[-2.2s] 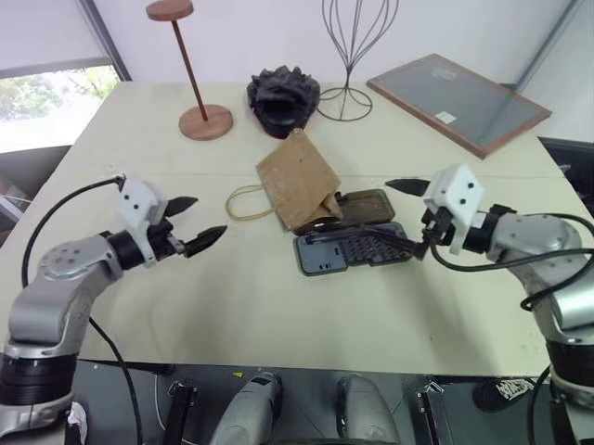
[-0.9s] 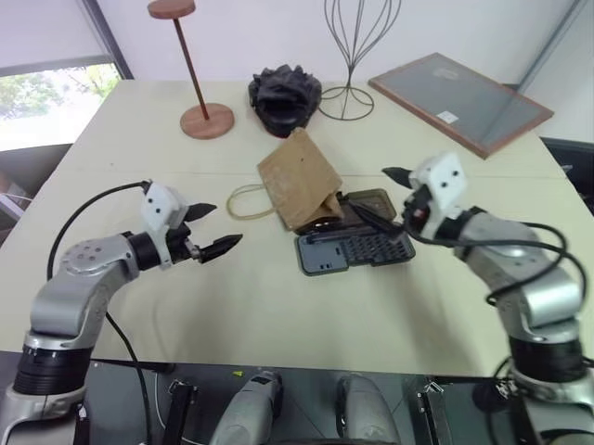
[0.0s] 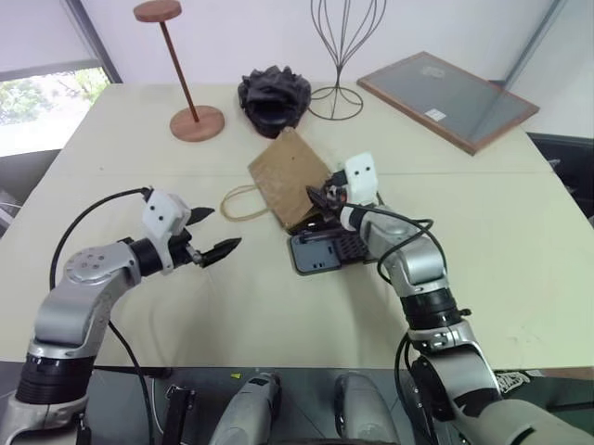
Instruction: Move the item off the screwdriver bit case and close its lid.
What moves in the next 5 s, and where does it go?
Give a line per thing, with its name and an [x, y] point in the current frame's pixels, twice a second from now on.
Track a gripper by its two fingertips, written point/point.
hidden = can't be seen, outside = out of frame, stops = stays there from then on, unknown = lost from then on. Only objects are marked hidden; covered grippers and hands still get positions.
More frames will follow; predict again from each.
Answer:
brown paper bag: [291, 182] [359, 140] [445, 138] [498, 187] [495, 199] [494, 199] [495, 199] [495, 199] [494, 199] stops
screwdriver bit case with tinted lid: [341, 232] [342, 231] [340, 230] [337, 230] [338, 230] [337, 230] [338, 231] [334, 238] [329, 245] [315, 250] [311, 250]
left gripper: [215, 210]/[242, 238] [218, 208]/[246, 236] [226, 203]/[253, 231] [232, 200]/[258, 228] [234, 200]/[260, 229] [236, 202]/[262, 230] [233, 204]/[260, 231] [231, 201]/[259, 229] [230, 199]/[258, 227] [235, 200]/[260, 230] [236, 198]/[261, 229]
right gripper: [333, 176]/[307, 187] [376, 158]/[369, 161] [445, 159]/[441, 162] [515, 194]/[497, 204] [531, 166]/[491, 181] [461, 141]/[420, 150] [392, 191]/[356, 200] [378, 204]/[357, 209] [364, 218]/[358, 217] [355, 220]/[351, 217] [352, 221]/[347, 218]

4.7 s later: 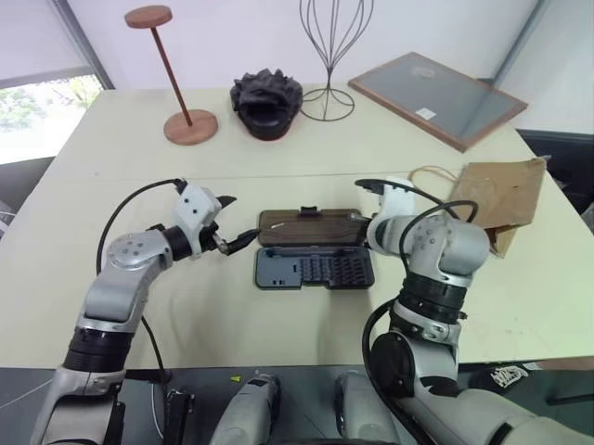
screwdriver bit case with tinted lid: [313, 249] [310, 251] [302, 261] [305, 263] stops
left gripper: [237, 198]/[261, 229] [236, 197]/[261, 229] [236, 197]/[261, 229] [236, 197]/[261, 229] [236, 200]/[262, 230] [254, 208]/[277, 243] [268, 233]/[286, 271] [272, 250]/[282, 273] [272, 275]/[275, 283] [274, 287]/[275, 291] [278, 283]/[278, 286]
right gripper: [354, 220]/[349, 217] [351, 222]/[346, 219] [341, 229]/[336, 226] [345, 230]/[340, 228] [352, 231]/[341, 238] [380, 203]/[356, 206] [372, 178]/[344, 181] [359, 171]/[332, 174] [354, 174]/[331, 185] [347, 186]/[328, 210] [339, 200]/[326, 230]

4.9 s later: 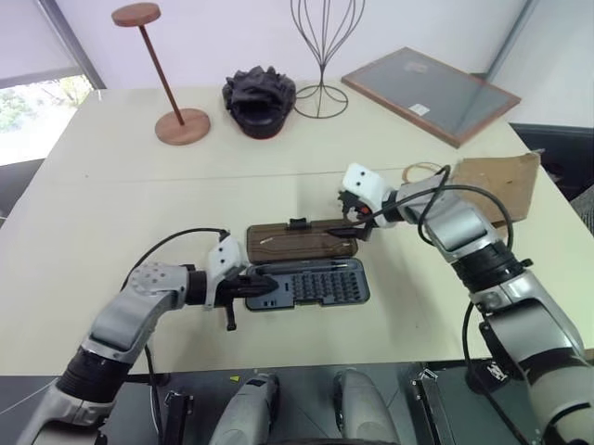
screwdriver bit case with tinted lid: [305, 264] [307, 264] [299, 256] [288, 249] [283, 247] [280, 246] [280, 256] [282, 264] [279, 269] stops
left gripper: [278, 283]/[278, 286] [279, 283]/[279, 286] [280, 280]/[280, 284] [271, 236]/[271, 239] [236, 182]/[237, 185] [221, 214]/[222, 217] [241, 217]/[241, 220] [250, 214]/[250, 217] [245, 228]/[245, 232] [251, 257]/[251, 261] [253, 229]/[253, 232]
right gripper: [340, 197]/[325, 231] [338, 211]/[329, 228] [338, 219]/[333, 227] [334, 214]/[331, 219] [324, 202]/[324, 206] [320, 202]/[321, 206] [318, 206]/[318, 214] [325, 201]/[321, 231] [363, 201]/[354, 242] [379, 202]/[367, 245] [378, 199]/[364, 243]

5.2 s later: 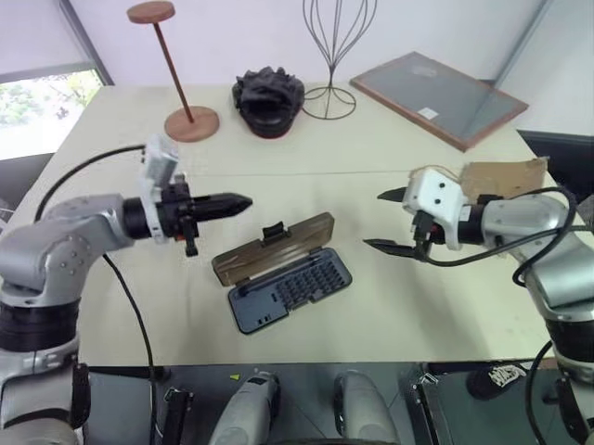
brown paper bag: [494, 199] [497, 201] [495, 200] [496, 200] [494, 199] [493, 199] [489, 200] [484, 200] [478, 201] stops
screwdriver bit case with tinted lid: [281, 273] [284, 273] [288, 279] [292, 285] [291, 286] [291, 286] [288, 285] [285, 281] stops
left gripper: [251, 199]/[251, 203] [250, 235]/[251, 238] [262, 232]/[262, 235] [266, 226]/[266, 228] [280, 249]/[280, 252] [289, 251]/[289, 254] [292, 251]/[292, 254] [291, 250]/[291, 253] stops
right gripper: [377, 197]/[363, 241] [374, 195]/[359, 238] [362, 211]/[349, 245] [346, 231]/[334, 252] [319, 322]/[319, 325] [294, 316]/[295, 320] [285, 312]/[286, 315] [279, 307]/[279, 311] [274, 302]/[272, 306] [272, 297]/[270, 301] [270, 291]/[268, 295]

